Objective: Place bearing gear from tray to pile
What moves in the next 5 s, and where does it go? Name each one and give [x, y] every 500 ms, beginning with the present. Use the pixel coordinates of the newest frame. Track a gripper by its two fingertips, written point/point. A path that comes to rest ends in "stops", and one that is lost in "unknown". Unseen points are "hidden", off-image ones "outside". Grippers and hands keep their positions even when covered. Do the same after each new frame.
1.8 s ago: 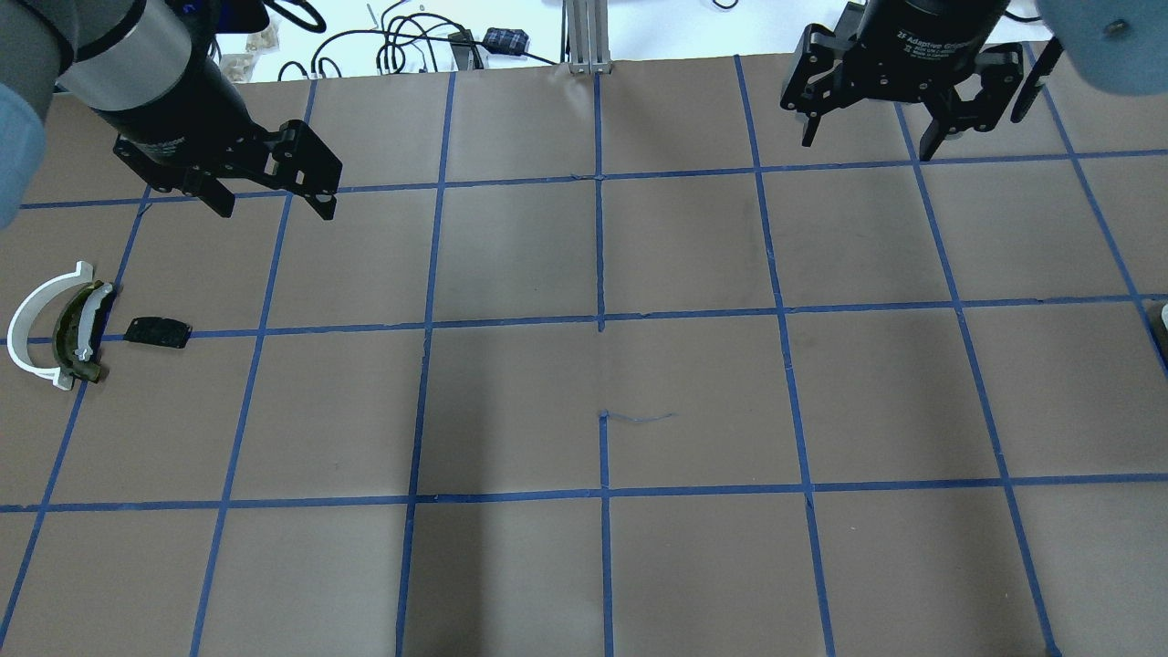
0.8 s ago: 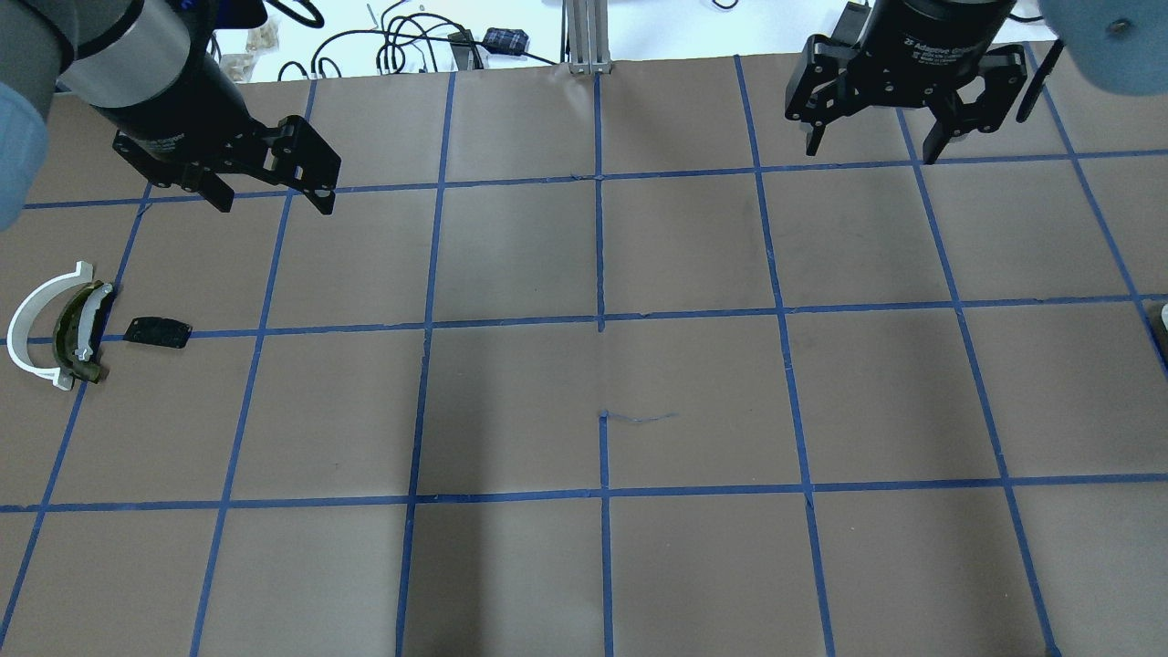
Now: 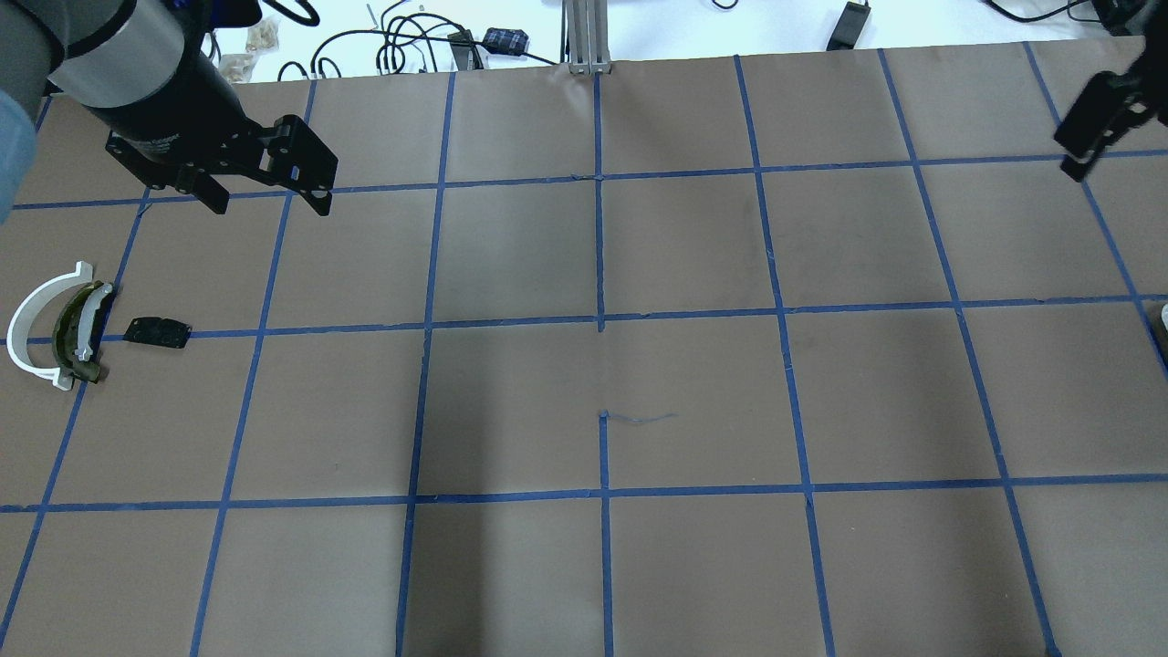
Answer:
small black bearing gear: hidden hidden hidden hidden hidden hidden hidden hidden [969, 292] [757, 303] [613, 343]
robot's right gripper: [1085, 169]/outside outside outside outside outside outside outside outside [980, 291]/[996, 282] [747, 305]/[765, 300] [619, 346]/[636, 344]

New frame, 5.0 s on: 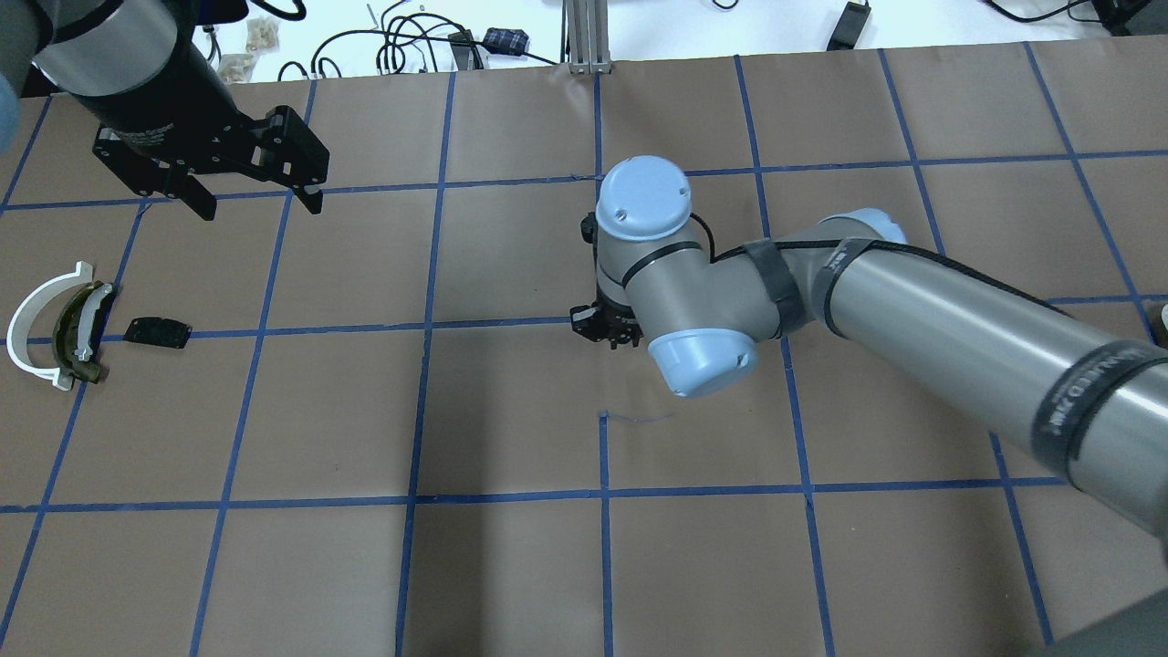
small black bearing gear: [613, 343] hidden hidden [595, 349] [595, 349] hidden hidden [595, 349] [594, 346] [592, 340] [511, 288]
robot's left gripper: [218, 212]/[315, 205] [214, 212]/[313, 201] [248, 233]/[343, 224] [428, 275]/[508, 263] [536, 315]/[602, 300] [566, 344]/[627, 330] [564, 361]/[620, 351] [569, 351]/[612, 344] [570, 348]/[608, 343] [581, 339]/[598, 337] [521, 281]/[539, 279]
robot's right gripper: [622, 345]/[639, 343] [594, 354]/[613, 352] [657, 293]/[723, 283] [856, 238]/[939, 221] [1118, 254]/outside outside outside outside outside outside outside

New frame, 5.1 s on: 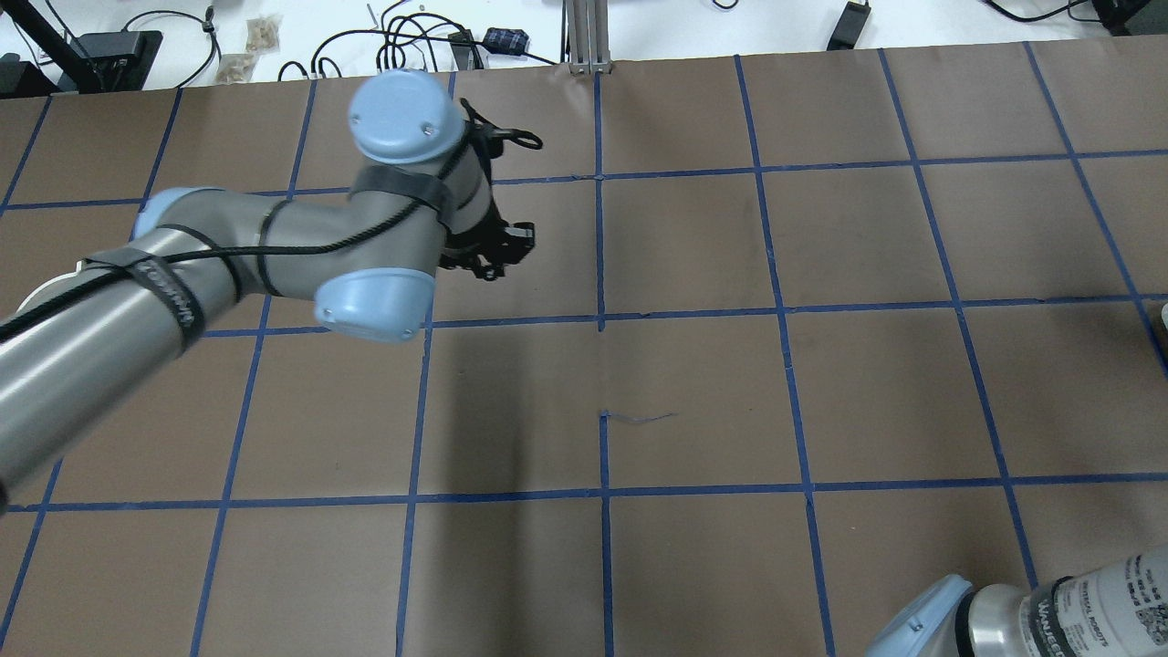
small black bearing gear: [489, 274] [257, 312] [191, 357] [188, 366] stops
small black bearing gear: hidden hidden hidden hidden [635, 299] hidden hidden [588, 367] stops
robot's left gripper: [483, 271]/[500, 269] [252, 300]/[269, 299] [188, 354]/[203, 353] [165, 360]/[195, 360] [140, 333]/[198, 335] [197, 292]/[260, 289] [287, 284]/[354, 274] [333, 295]/[400, 283] [428, 316]/[493, 301] [507, 336]/[572, 326] [536, 355]/[598, 353]
robot's right gripper: outside outside outside [974, 213]/[1000, 212] [708, 273]/[731, 271] [591, 337]/[609, 333] [591, 361]/[607, 355] [571, 343]/[629, 323] [648, 255]/[726, 239] [754, 221]/[845, 210] [760, 218]/[859, 210]

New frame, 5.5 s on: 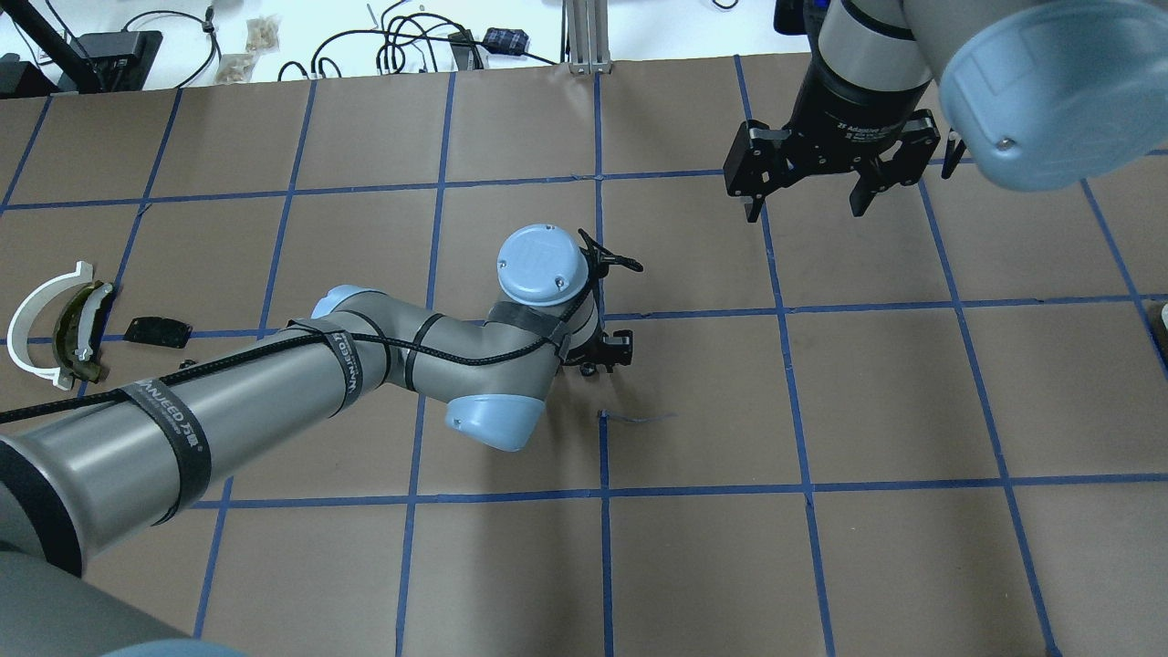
small black bearing gear: [588, 367] [568, 351] [507, 344] [367, 351] [227, 358] [207, 360] stops
robot's left gripper: [555, 364]/[611, 364] [577, 363]/[595, 363] [498, 332]/[515, 331] [286, 339]/[302, 339] [201, 360]/[217, 361] [197, 357]/[213, 359] [157, 329]/[212, 336] [172, 241]/[249, 245] [261, 208]/[357, 206] [257, 234]/[350, 222] [232, 247]/[327, 231]
robot's right gripper: [756, 216]/[853, 209] [755, 189]/[854, 183] [758, 177]/[858, 172] [777, 161]/[877, 158] stops

